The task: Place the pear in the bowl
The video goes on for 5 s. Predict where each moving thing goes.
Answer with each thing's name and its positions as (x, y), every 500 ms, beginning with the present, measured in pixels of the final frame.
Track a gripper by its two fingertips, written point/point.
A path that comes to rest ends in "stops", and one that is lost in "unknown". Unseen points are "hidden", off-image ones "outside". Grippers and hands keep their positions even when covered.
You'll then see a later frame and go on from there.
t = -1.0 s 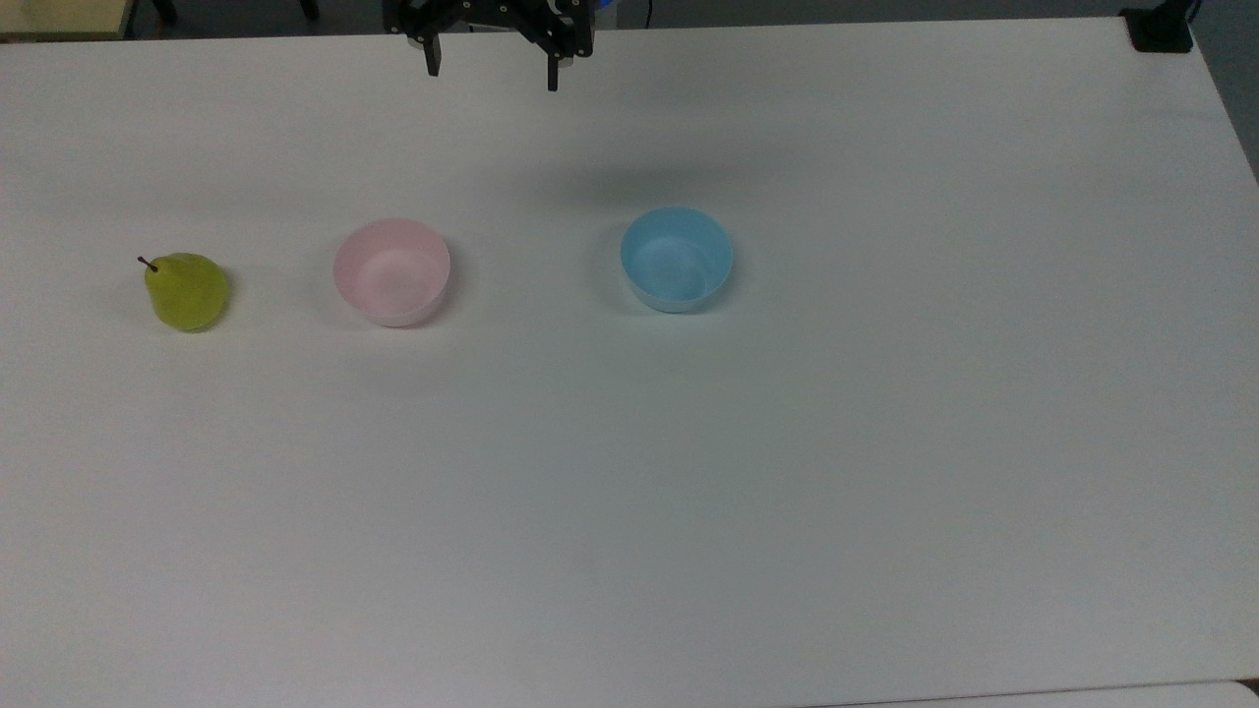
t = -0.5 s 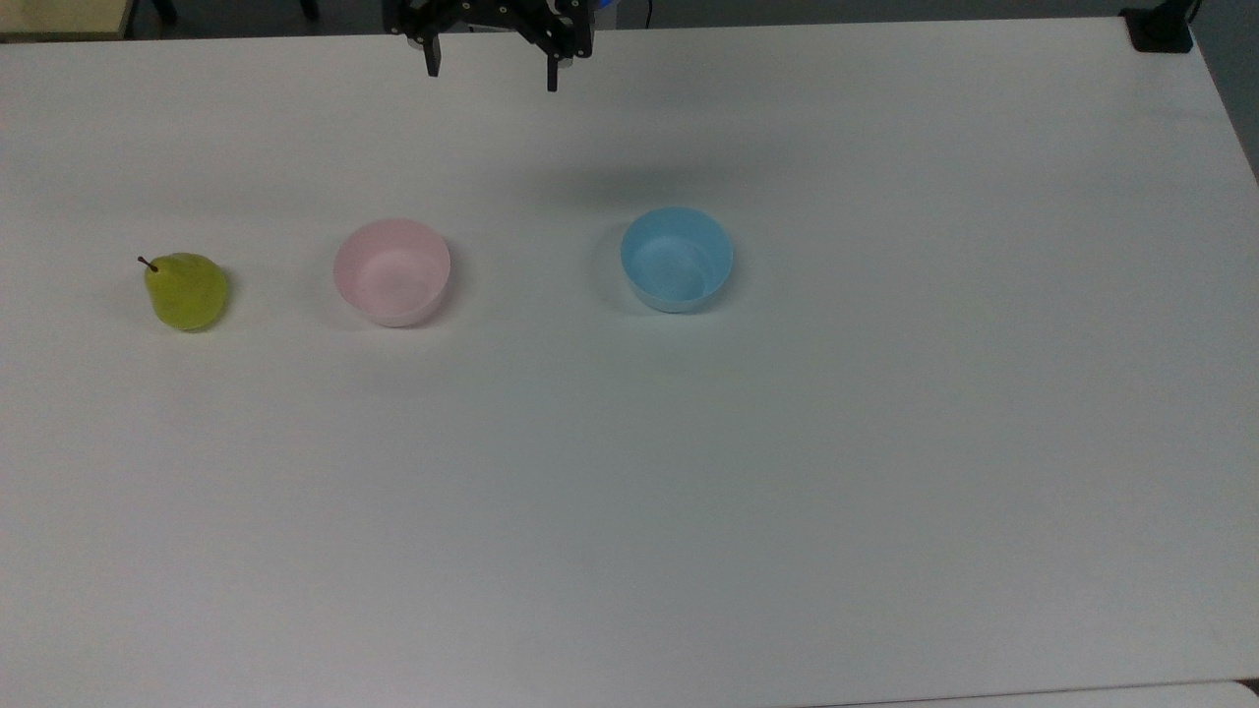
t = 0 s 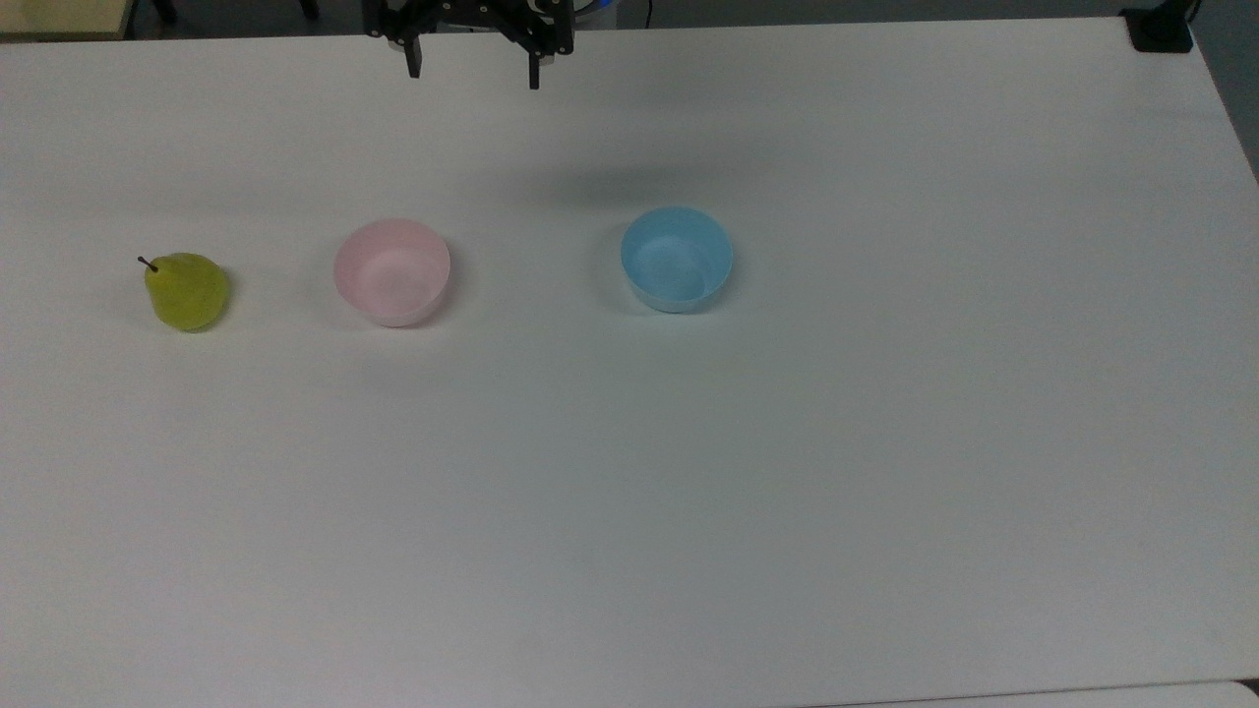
green pear: (187, 291) (187, 291) (187, 291) (187, 291) (187, 291) (185, 293) (175, 295) (159, 247) (234, 217) (356, 237) (400, 264)
gripper: (418, 74)/(526, 84) (311, 82)/(420, 91) (213, 131)/(319, 136) (158, 195)/(257, 198) (124, 244)/(219, 248) (128, 285)/(217, 288) (143, 290)/(200, 291) (125, 243)/(185, 245) (193, 208)/(254, 211) (341, 221)/(397, 227) (369, 259)/(424, 265)

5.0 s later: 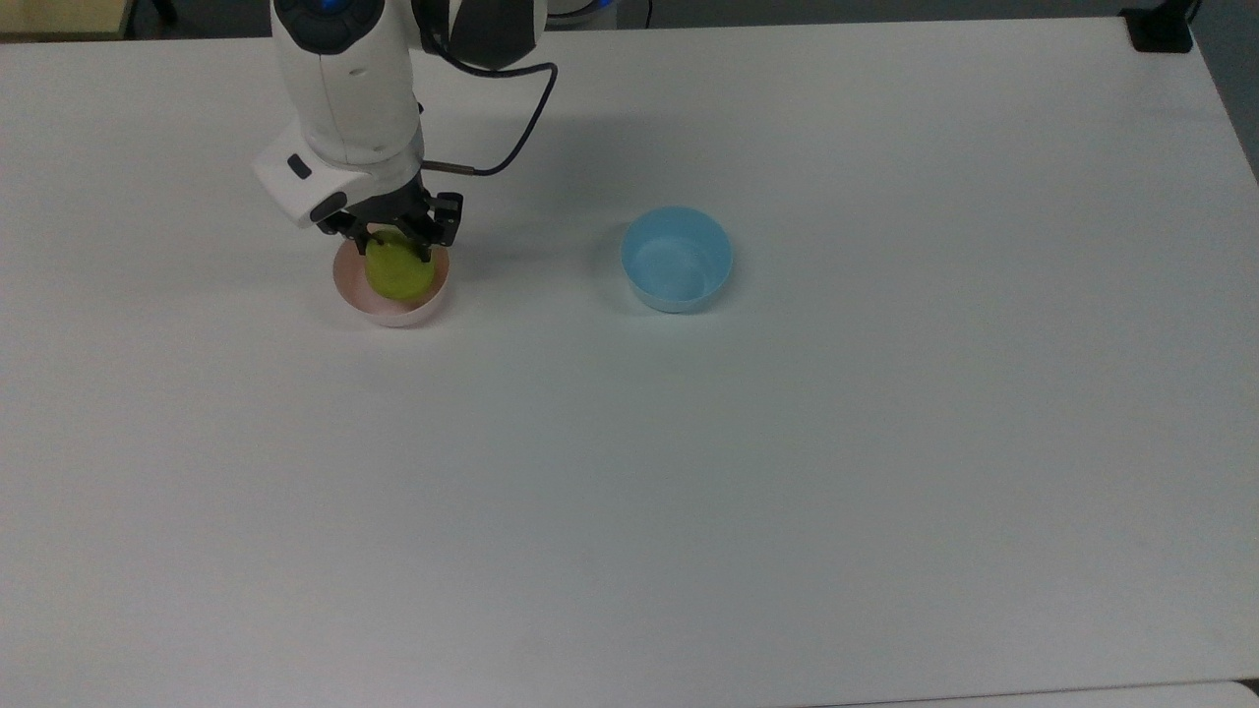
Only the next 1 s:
gripper: (369, 256)/(424, 262) (363, 268)/(427, 275) (351, 223)/(445, 233)

